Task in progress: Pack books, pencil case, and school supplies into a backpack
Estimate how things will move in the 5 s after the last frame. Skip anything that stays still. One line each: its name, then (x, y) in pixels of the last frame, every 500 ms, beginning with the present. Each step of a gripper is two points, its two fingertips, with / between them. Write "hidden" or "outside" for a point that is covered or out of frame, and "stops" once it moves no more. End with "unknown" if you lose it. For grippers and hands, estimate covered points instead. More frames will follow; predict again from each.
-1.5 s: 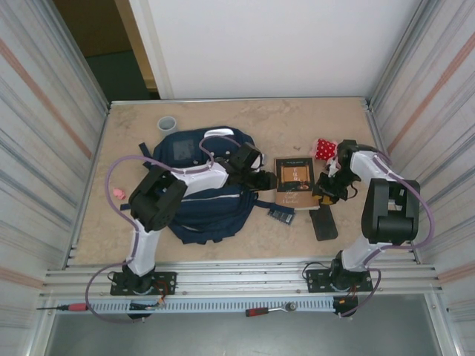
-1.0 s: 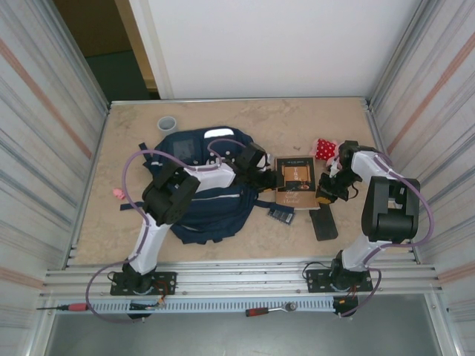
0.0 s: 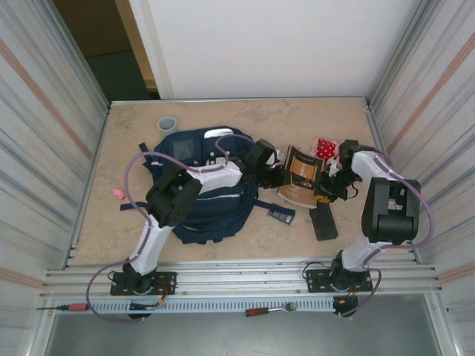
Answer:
orange and black book: (301, 177) (293, 162) (285, 148) (284, 136) (281, 136) (280, 154) (256, 195) (254, 202) (244, 183) (248, 175) (254, 171)
robot's left gripper: (289, 182)/(292, 181) (285, 163)/(287, 164) (265, 156)/(266, 159) (263, 149)/(264, 151) (260, 147)/(261, 149) (244, 149)/(255, 163) (224, 177)/(228, 208) (246, 192)/(246, 208) (224, 180)/(225, 184) (224, 173)/(224, 176) (223, 168)/(224, 175)
robot's right gripper: (316, 197)/(318, 199) (324, 152)/(338, 157) (310, 146)/(328, 142) (284, 157)/(291, 151) (285, 161)/(289, 153) (286, 166)/(287, 164) (282, 199)/(283, 195) (276, 203)/(277, 200) (291, 179)/(311, 160) (281, 182)/(295, 166) (272, 180)/(272, 179)

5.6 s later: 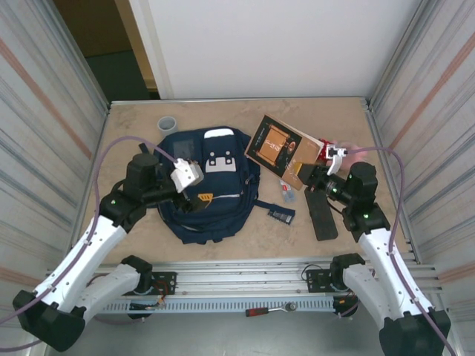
orange and black book: (284, 151) (279, 164) (282, 167) (282, 169) (287, 170) (294, 173) (300, 175) (286, 179) (257, 190) (240, 176) (233, 171)
navy blue backpack: (206, 184) (206, 184) (206, 184) (206, 184) (209, 185) (213, 185) (216, 184) (217, 183) (214, 179) stops
robot's left gripper: (198, 170)/(211, 194) (205, 192)/(211, 218) (205, 194)/(210, 221) (204, 195)/(208, 212) (217, 202)/(217, 203) (219, 181)/(220, 182) (221, 168)/(221, 168) (221, 161)/(222, 161) (219, 155)/(219, 155) (217, 150)/(218, 150) (219, 147)/(219, 147)
robot's right gripper: (297, 163)/(299, 163) (293, 172)/(295, 173) (294, 175)/(296, 175) (293, 175)/(295, 176) (302, 176)/(304, 177) (313, 176)/(315, 177) (324, 181)/(326, 183) (291, 182)/(292, 184) (267, 196)/(268, 197) (246, 178)/(247, 179) (226, 170)/(227, 171)

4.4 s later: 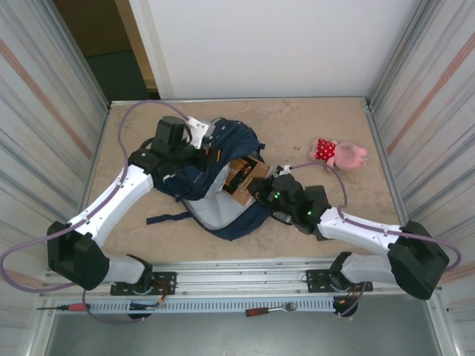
orange and black book: (241, 177) (234, 172) (228, 168) (223, 166) (222, 166) hidden hidden hidden hidden hidden hidden
navy blue backpack: (213, 179) (214, 177) (215, 176) (216, 175) (217, 176) (219, 177) (219, 178) (219, 179) (220, 171) (223, 164) (226, 158)
robot's left gripper: (218, 152)/(218, 152) (218, 148)/(219, 148) (219, 145)/(219, 145) (216, 145)/(216, 146) (216, 154)/(217, 154) (238, 201)/(239, 201) (220, 169)/(234, 178) (170, 181)/(188, 180) (167, 187)/(183, 184) (173, 191)/(185, 190) (186, 194)/(196, 195)
robot's right gripper: (248, 182)/(249, 184) (229, 171)/(230, 173) (219, 163)/(222, 166) (227, 171)/(235, 186) (261, 171)/(270, 186) (293, 172)/(306, 185) (271, 179)/(288, 177) (235, 231)/(239, 209) (238, 214)/(238, 214) (250, 169)/(250, 169) (253, 163)/(253, 163)

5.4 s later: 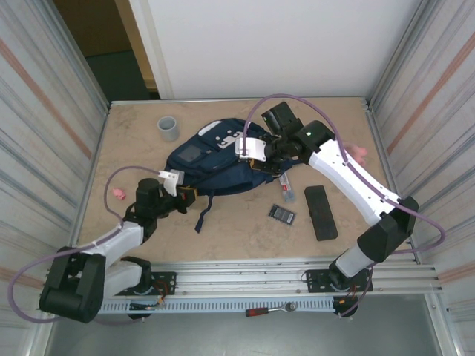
navy blue backpack: (226, 157) (212, 164) (212, 170) (211, 172) (210, 174) (210, 174) (211, 173) (213, 172) (215, 172) (217, 172) (219, 173)
robot's left gripper: (196, 190)/(196, 190) (204, 200)/(205, 200) (217, 210)/(218, 210) (214, 216)/(215, 217) (216, 222)/(217, 223) (227, 227)/(230, 229) (225, 215)/(232, 229) (207, 201)/(214, 221) (215, 211)/(215, 223) (223, 215)/(223, 215) (227, 214)/(227, 214)
robot's right gripper: (252, 160)/(252, 160) (240, 181)/(240, 181) (244, 186)/(255, 179) (257, 190)/(271, 201) (257, 201)/(257, 201) (255, 200)/(255, 200) (265, 187)/(265, 188) (267, 180)/(276, 182) (262, 201)/(271, 203) (250, 217)/(260, 216) (238, 215)/(247, 215)

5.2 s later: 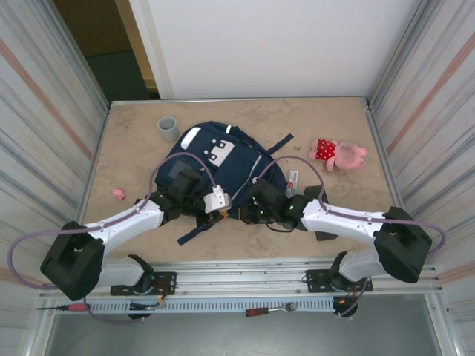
navy blue backpack: (219, 173) (219, 172) (219, 175) (215, 179) (206, 183) (203, 183) (200, 184) (198, 185) stops
small dark calculator: hidden (281, 214) (281, 214) (280, 218) (277, 224) stops
robot's left gripper: (227, 214)/(227, 214) (227, 209)/(227, 209) (219, 199)/(222, 208) (186, 206)/(199, 203) (183, 226)/(194, 215) (193, 233)/(197, 225) (182, 228)/(182, 227) (167, 222)/(167, 222) (159, 220)/(166, 213) (179, 230)/(188, 220) (189, 230)/(192, 226)
robot's right gripper: (242, 211)/(246, 211) (261, 205)/(261, 205) (269, 209)/(270, 209) (249, 220)/(249, 220) (221, 230)/(222, 229) (214, 233)/(214, 233) (230, 225)/(231, 225) (221, 237)/(221, 237) (209, 236)/(210, 236) stops

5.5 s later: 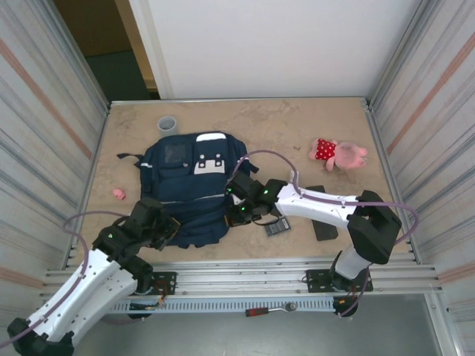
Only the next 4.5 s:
navy blue backpack: (194, 188) (193, 190) (193, 190) (193, 190) (194, 191) (195, 192) (195, 196) (195, 195) (197, 195) (200, 197)
robot's left gripper: (175, 226)/(176, 226) (164, 225)/(173, 218) (184, 197)/(199, 205) (210, 203)/(220, 227) (218, 205)/(222, 219) (216, 210)/(216, 211) (211, 218)/(211, 219) (210, 216)/(210, 218) (211, 212)/(212, 219) (191, 186)/(209, 200)
robot's right gripper: (230, 220)/(230, 220) (237, 215)/(238, 215) (235, 211)/(235, 211) (233, 210)/(233, 210) (234, 211)/(235, 210) (240, 204)/(240, 204) (247, 193)/(247, 193) (248, 191)/(248, 191) (253, 185)/(260, 186) (254, 176)/(270, 178)

